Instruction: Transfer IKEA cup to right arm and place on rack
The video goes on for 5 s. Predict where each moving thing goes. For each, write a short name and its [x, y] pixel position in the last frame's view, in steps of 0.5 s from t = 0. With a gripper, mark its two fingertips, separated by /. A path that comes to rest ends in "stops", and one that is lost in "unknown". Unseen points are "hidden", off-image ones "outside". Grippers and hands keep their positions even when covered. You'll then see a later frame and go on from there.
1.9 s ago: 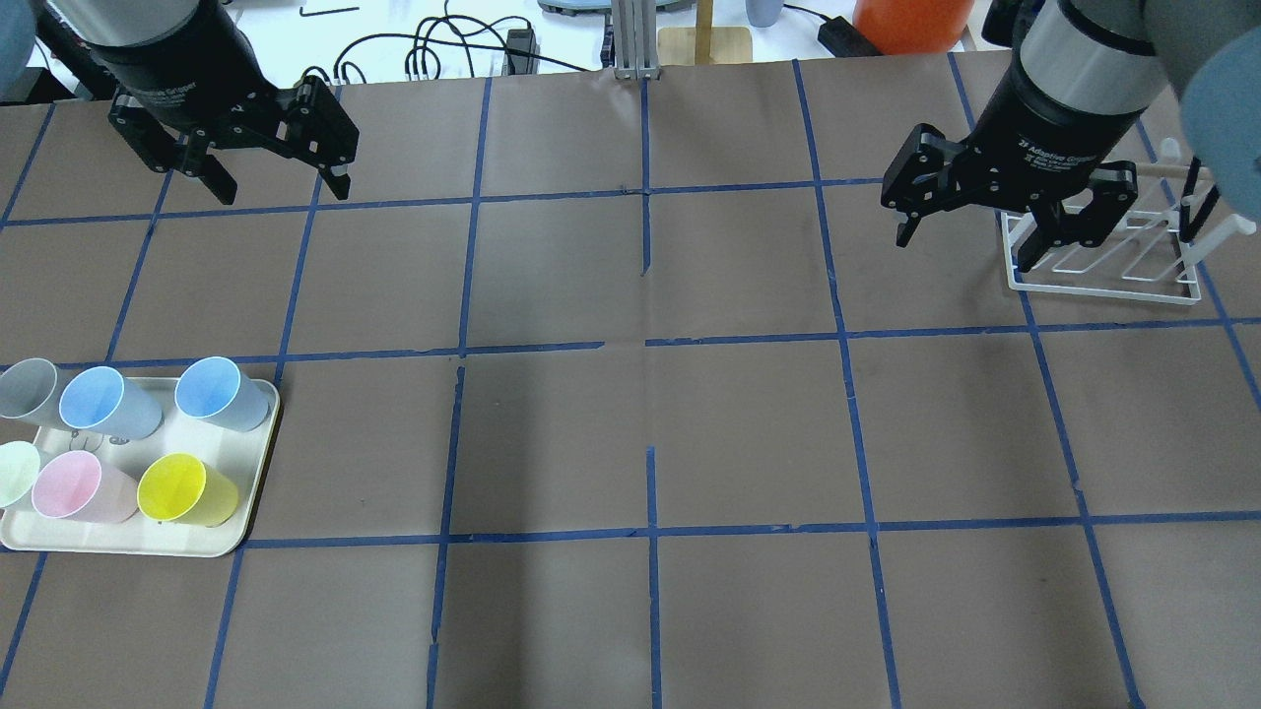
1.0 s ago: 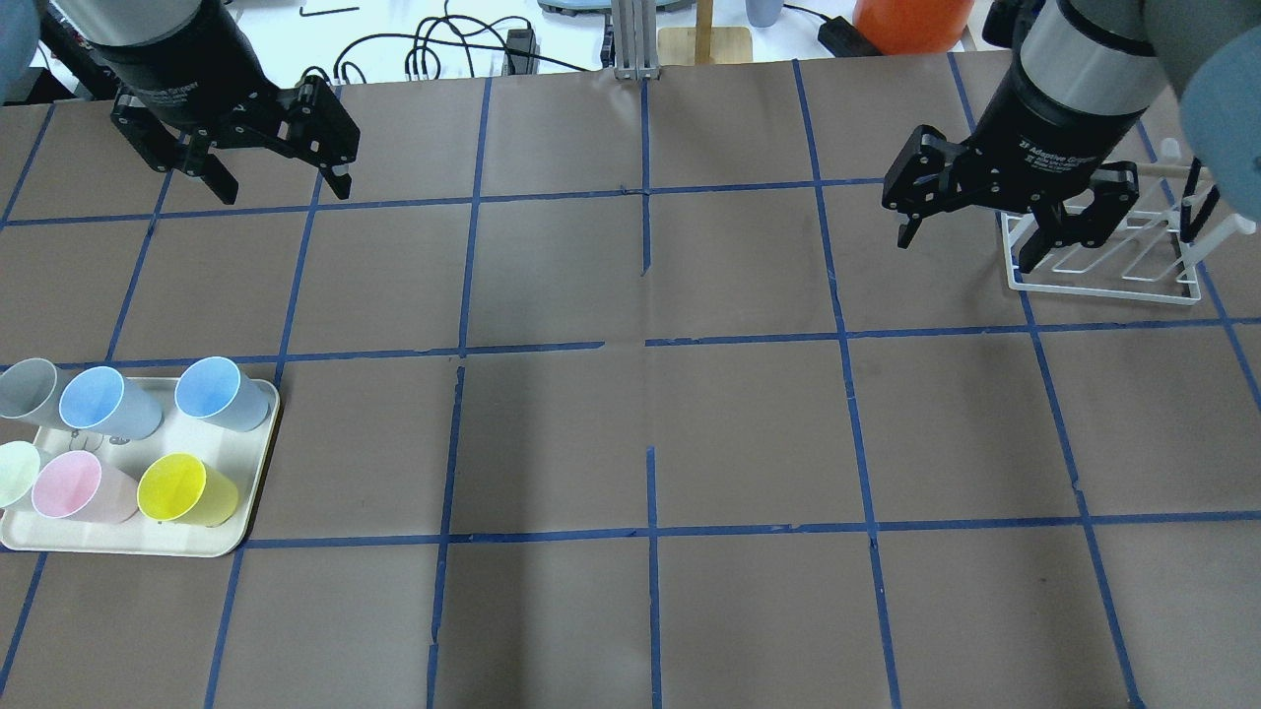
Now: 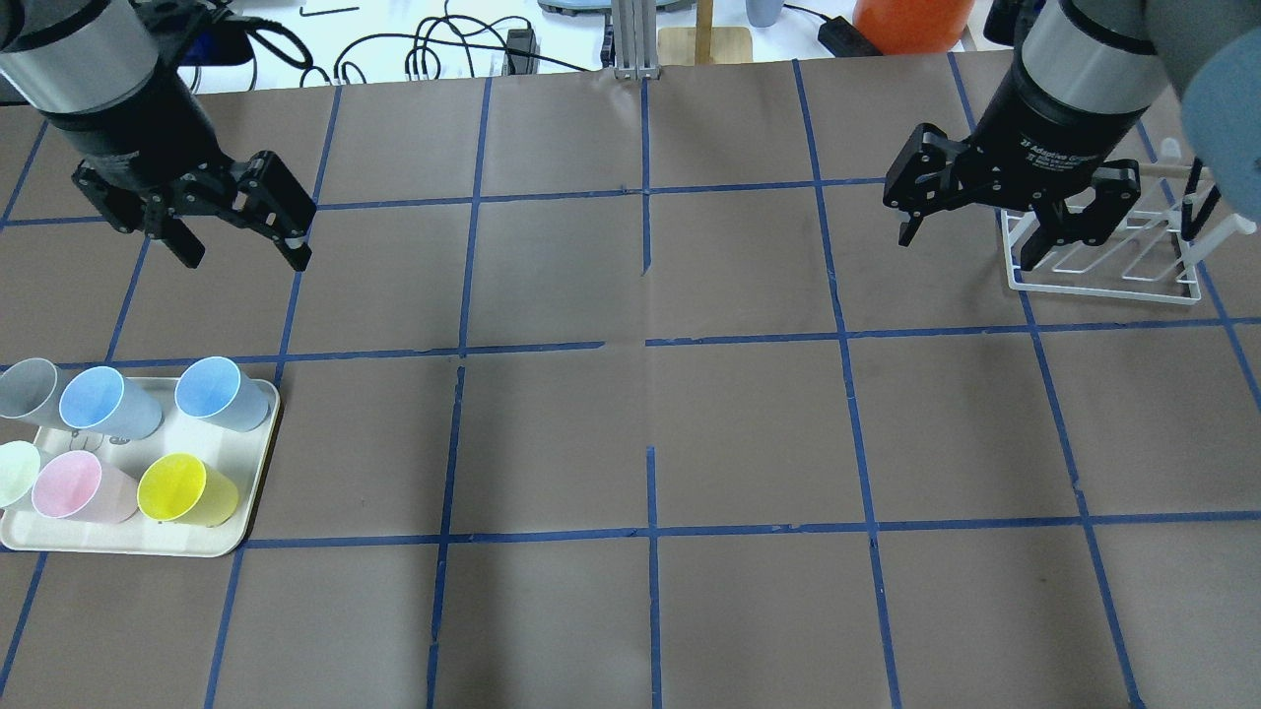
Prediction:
yellow cup: [187, 490] [187, 490] [187, 490] [187, 490] [187, 490] [187, 490] [186, 486] [186, 481] [183, 440] [205, 332] [332, 180]
robot's left gripper: [199, 260]/[299, 260] [107, 334]/[184, 344] [80, 417]/[146, 431] [110, 443]/[173, 460] [124, 447]/[182, 469] [136, 454]/[189, 481] [155, 462]/[189, 481] [169, 470]/[179, 476] [156, 443]/[158, 444] [182, 337]/[184, 337] [319, 196]/[320, 195]
robot's right gripper: [909, 239]/[1020, 262] [907, 240]/[1018, 263] [906, 242]/[1016, 264] [896, 237]/[1004, 264] [798, 185]/[884, 251] [706, 115]/[758, 217] [667, 59]/[693, 172] [647, 39]/[662, 154] [644, 36]/[656, 147] outside/[633, 106] outside/[625, 94]

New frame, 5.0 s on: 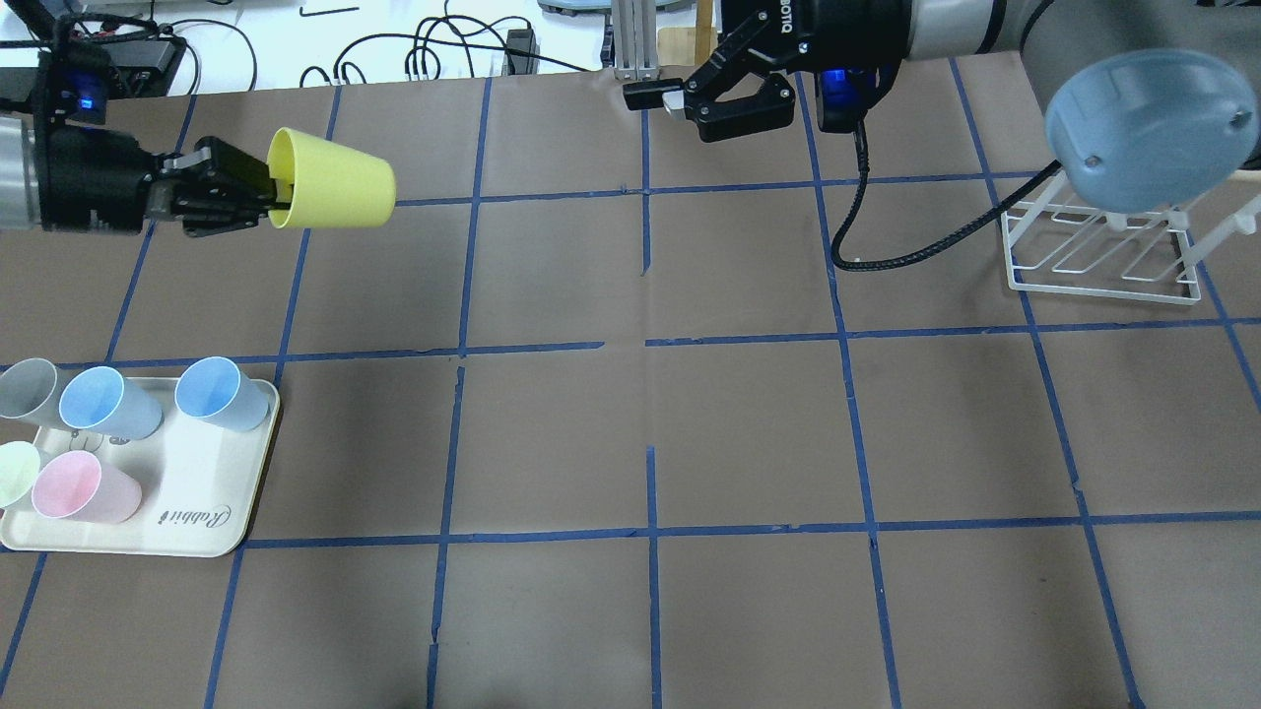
yellow cup: [331, 181] [418, 57] [454, 34] [498, 39] [507, 46] [509, 46] [505, 43] [504, 39] [511, 30] [530, 21] [569, 9]
robot's left gripper: [317, 198]/[318, 197] [423, 80]/[423, 78] [467, 55]/[466, 52] [519, 66]/[518, 63] [527, 74]/[526, 71] [528, 75]/[528, 73] [528, 75]/[527, 73] [529, 77]/[528, 73] [528, 114]/[502, 37] [523, 122]/[491, 30] [524, 122]/[491, 30]
robot's right gripper: outside/[625, 94] outside/[621, 101] outside/[615, 94] outside/[589, 99] outside/[574, 92] outside/[568, 87] outside/[536, 82] outside/[530, 74] outside/[537, 69] outside/[555, 60] outside/[600, 29]

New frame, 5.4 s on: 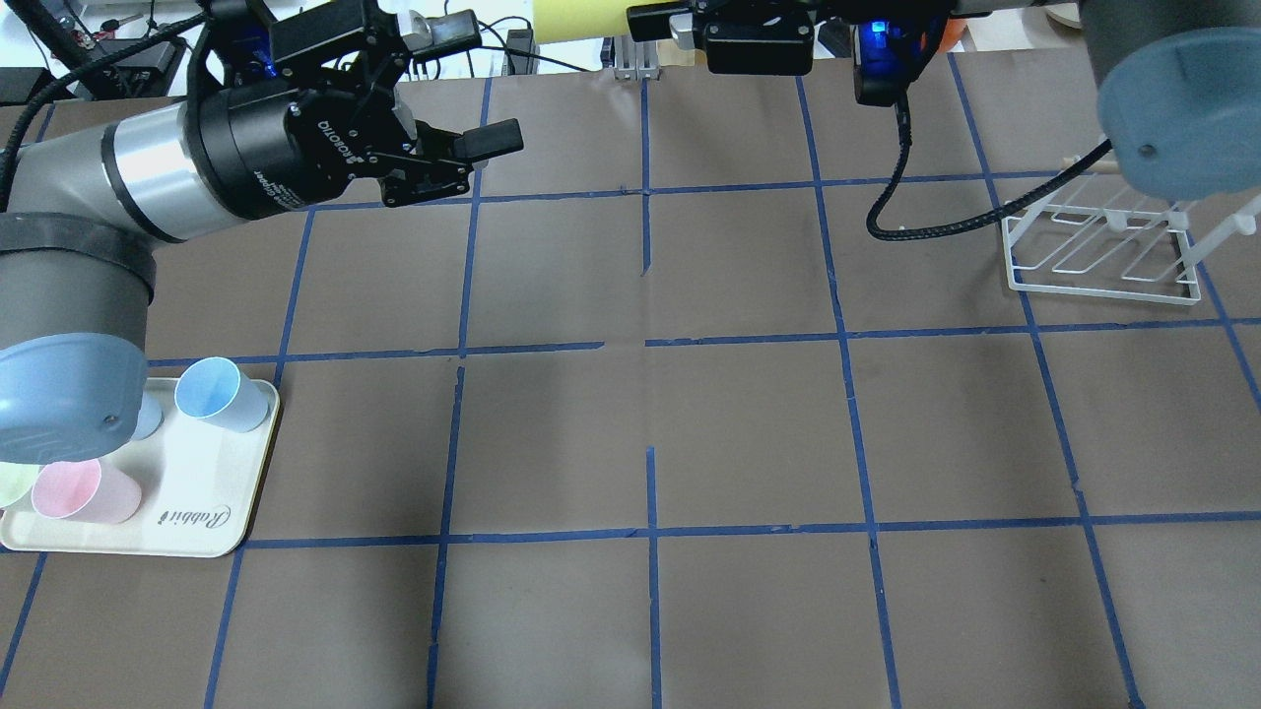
yellow cup: [601, 0] [661, 36] [721, 71] [811, 139] [930, 179] [1051, 128] [1112, 79] [1128, 57] [1123, 68] [1114, 88] [1105, 105]
robot's left gripper: [524, 123]/[491, 31] [515, 167]/[516, 87] [404, 185]/[457, 128] [294, 192]/[379, 162] [314, 182]/[412, 180] [236, 185]/[340, 173] [237, 186]/[342, 178] [241, 182]/[346, 174] [244, 185]/[349, 176] [259, 184]/[360, 172] [260, 185]/[362, 172]
robot's right gripper: outside/[632, 22] outside/[682, 21] [752, 1]/[748, 75] [812, 106]/[836, 174] [943, 152]/[995, 196] [1046, 105]/[1113, 127] [1088, 38]/[1158, 47] [1112, 31]/[1177, 38] [1109, 36]/[1170, 43] [1099, 65]/[1156, 72] [1089, 81]/[1144, 89]

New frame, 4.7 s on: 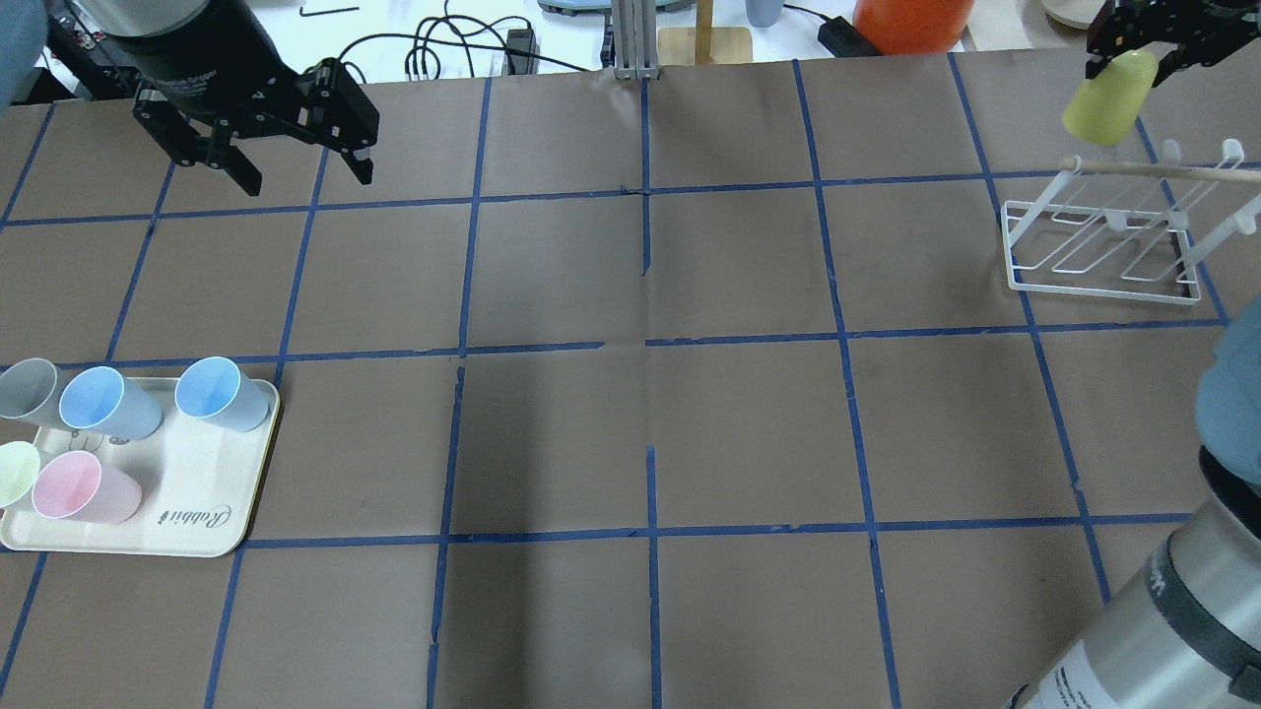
yellow cup: [1109, 98] [1102, 110] [1096, 120] [1093, 127] [1090, 133] [1090, 136] [1088, 143] stops
robot's right gripper: [1095, 73]/[1151, 80] [1087, 84]/[1142, 92] [1081, 94]/[1135, 101] [1074, 103]/[1127, 111] [1071, 110]/[1123, 118] [1071, 111]/[1124, 119] [1069, 118]/[1120, 126] [1065, 118]/[1126, 128] [1076, 90]/[1152, 102] [1107, 39]/[1193, 54] [1008, 28]/[1104, 40]

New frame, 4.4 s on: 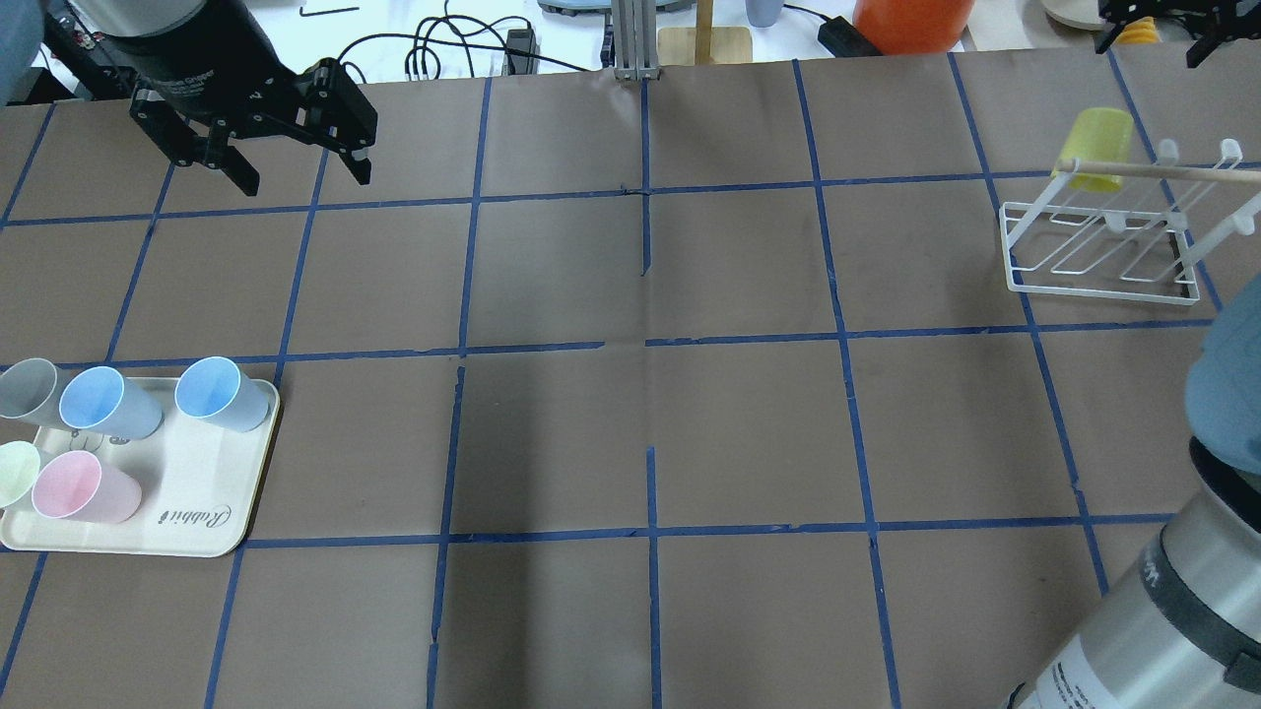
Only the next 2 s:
robot's right gripper: [1104, 47]/[1189, 60] [1023, 25]/[1118, 38] [917, 67]/[1020, 76] [906, 167]/[1018, 182] [920, 252]/[1040, 271]

